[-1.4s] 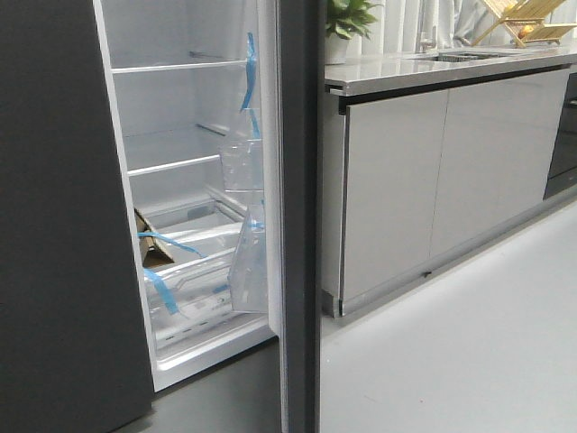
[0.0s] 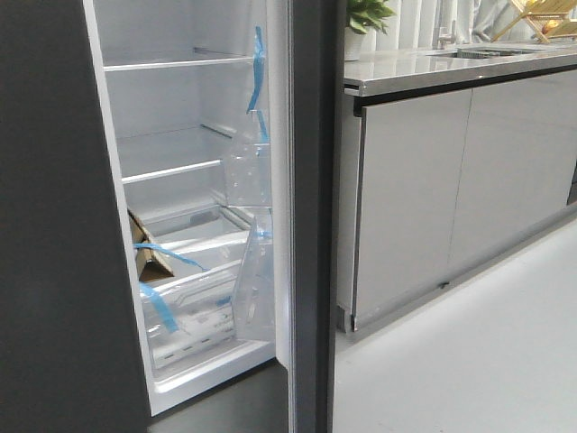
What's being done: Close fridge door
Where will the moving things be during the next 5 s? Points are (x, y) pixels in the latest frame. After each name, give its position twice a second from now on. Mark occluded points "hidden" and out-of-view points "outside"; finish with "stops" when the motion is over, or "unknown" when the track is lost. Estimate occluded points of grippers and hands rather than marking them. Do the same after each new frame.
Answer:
dark gray fridge door: (300, 209) (330, 212) (360, 215) (393, 216) (420, 216) (429, 216) (429, 216) (429, 216) (429, 216) (429, 216) (377, 213)

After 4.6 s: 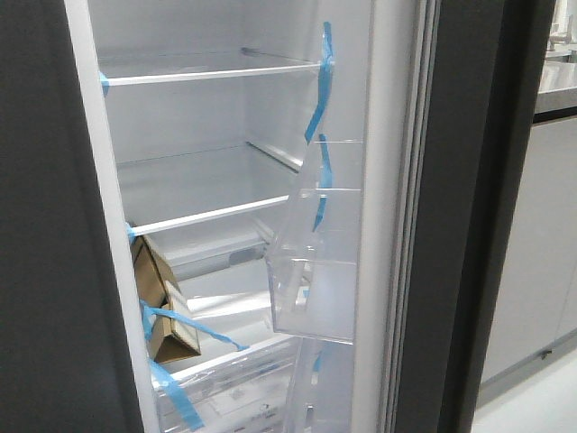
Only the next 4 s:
dark gray fridge door: (429, 216) (364, 213) (299, 209) (269, 207) (263, 206) stops

